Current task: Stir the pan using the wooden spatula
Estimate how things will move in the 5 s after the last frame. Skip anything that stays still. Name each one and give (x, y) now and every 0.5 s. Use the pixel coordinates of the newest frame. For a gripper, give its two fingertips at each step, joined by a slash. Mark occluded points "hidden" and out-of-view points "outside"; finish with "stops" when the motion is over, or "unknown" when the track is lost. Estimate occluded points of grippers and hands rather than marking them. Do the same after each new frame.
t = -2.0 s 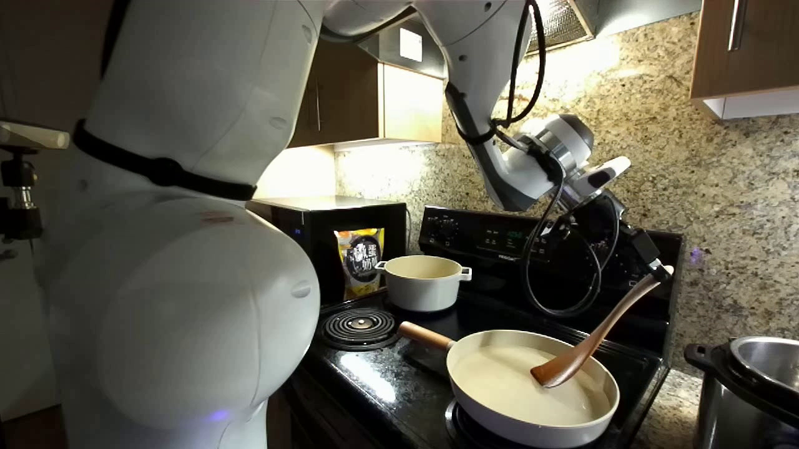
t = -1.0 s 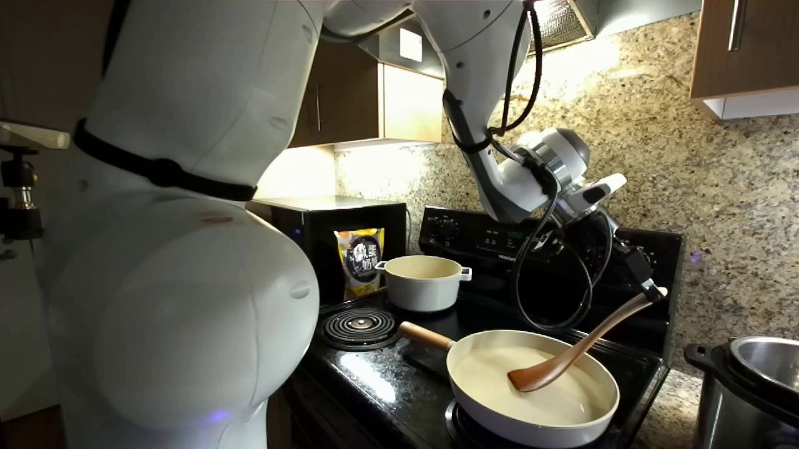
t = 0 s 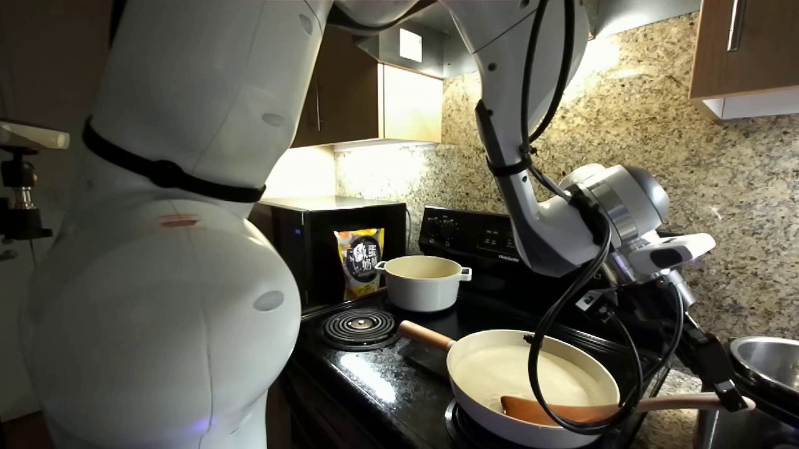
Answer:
wooden spatula: (612, 408) (625, 399) (630, 381) (615, 360) (585, 342) (562, 342) (567, 357) (589, 380) (613, 383) (620, 365) (607, 345)
gripper: (738, 408)/(728, 401) (751, 386)/(741, 380) (748, 352)/(739, 347) (712, 314)/(704, 310) (656, 291)/(649, 288) (636, 293)/(629, 291) (641, 322)/(635, 319) (686, 351)/(678, 347) (723, 355)/(715, 351) (724, 323)/(716, 320) (683, 290)/(676, 288)

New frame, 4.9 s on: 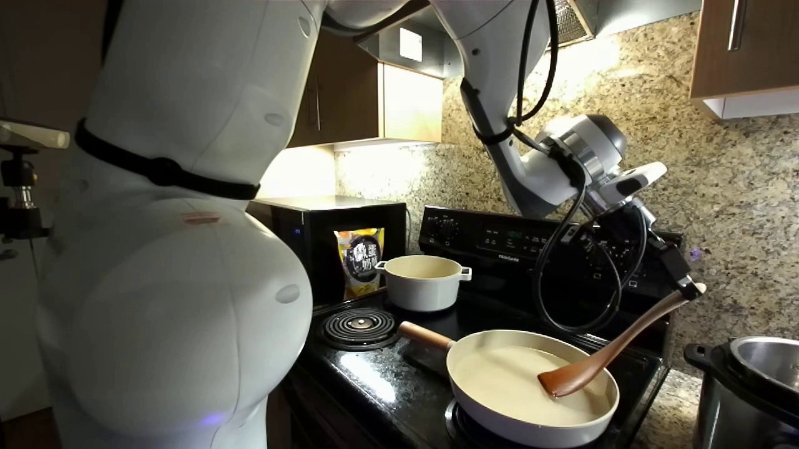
wooden spatula: (614, 345) (587, 345) (561, 348) (567, 374) (590, 387) (592, 370) (595, 353) (592, 338) (572, 339) (568, 355) (586, 359)
gripper: (697, 297)/(690, 294) (654, 285)/(648, 283) (639, 308)/(633, 306) (660, 350)/(653, 347) (702, 370)/(693, 366) (722, 354)/(714, 350) (713, 313)/(705, 309) (665, 285)/(658, 283) (644, 288)/(637, 286) (651, 319)/(645, 317) (698, 356)/(690, 353)

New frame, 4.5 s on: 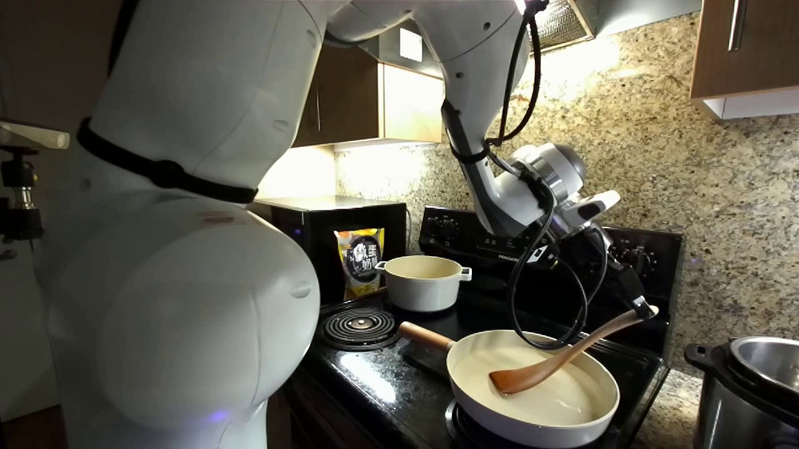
wooden spatula: (567, 354) (585, 359) (603, 364) (612, 364) (584, 347) (564, 349) (576, 367) (603, 389) (615, 385) (615, 359) (596, 339)
gripper: (650, 316)/(643, 314) (694, 355)/(686, 351) (731, 361)/(722, 357) (709, 321)/(701, 318) (659, 294)/(652, 292) (642, 306)/(636, 304) (646, 341)/(639, 338) (699, 377)/(691, 373) (751, 368)/(742, 364) (730, 316)/(723, 313) (668, 286)/(662, 285)

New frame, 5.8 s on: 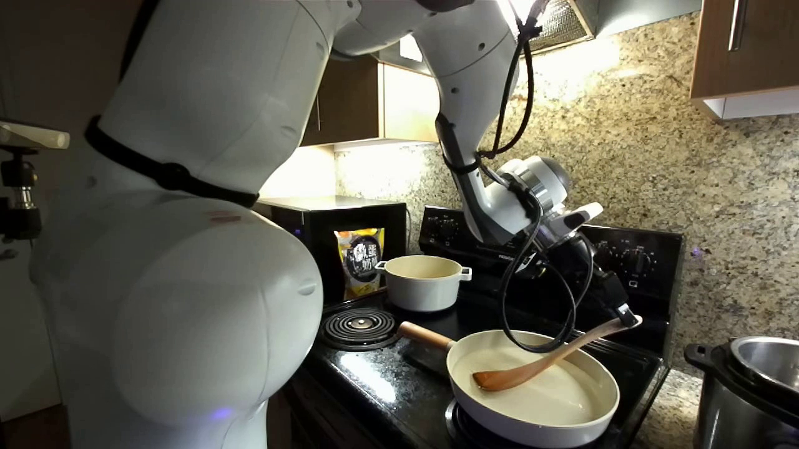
wooden spatula: (552, 357) (580, 386) (594, 370) (607, 351) (594, 334) (556, 332) (556, 350) (586, 378) (610, 384) (625, 373) (604, 362)
gripper: (633, 323)/(627, 322) (685, 368)/(677, 365) (723, 375)/(715, 371) (726, 318)/(718, 315) (662, 276)/(656, 275) (616, 283)/(610, 282) (623, 316)/(616, 314) (683, 363)/(675, 359) (723, 366)/(715, 361) (729, 341)/(721, 336) (695, 328)/(688, 326)

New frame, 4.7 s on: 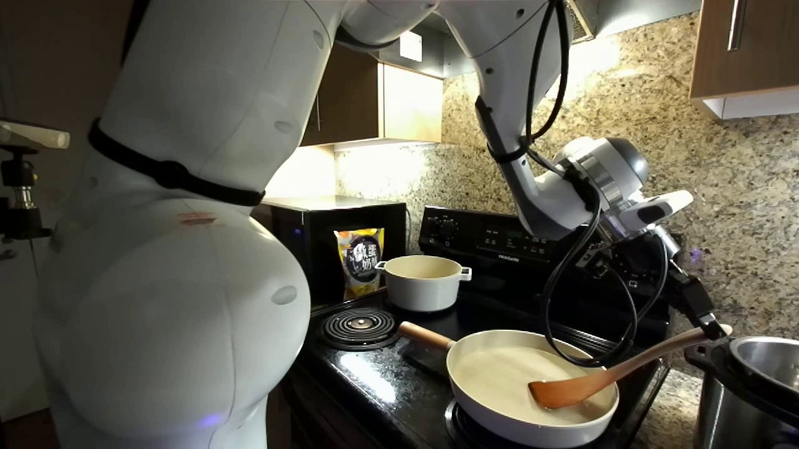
wooden spatula: (618, 370) (597, 357) (577, 344) (562, 343) (550, 343) (567, 365) (592, 379) (609, 371) (600, 355) (576, 340) (559, 341)
gripper: (721, 337)/(713, 333) (681, 321)/(675, 319) (655, 301)/(649, 300) (642, 301)/(636, 300) (623, 304)/(618, 303) (648, 334)/(641, 332) (695, 358)/(686, 354) (711, 333)/(703, 330) (691, 306)/(683, 303) (648, 290)/(641, 288) (630, 298)/(623, 296)

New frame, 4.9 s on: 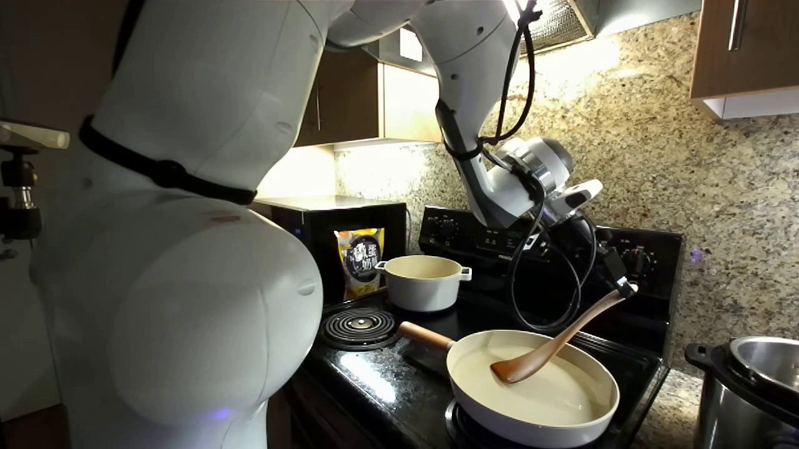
wooden spatula: (559, 339) (554, 350) (548, 361) (542, 370) (537, 371) (536, 374) (534, 377) (532, 381) stops
gripper: (631, 294)/(624, 293) (629, 321)/(623, 320) (636, 336)/(629, 333) (627, 339)/(618, 336) (621, 339)/(611, 336) (617, 348)/(608, 344) (619, 352)/(608, 347) (616, 357)/(605, 351) (617, 364)/(606, 358) (618, 365)/(607, 359) (629, 367)/(601, 352)

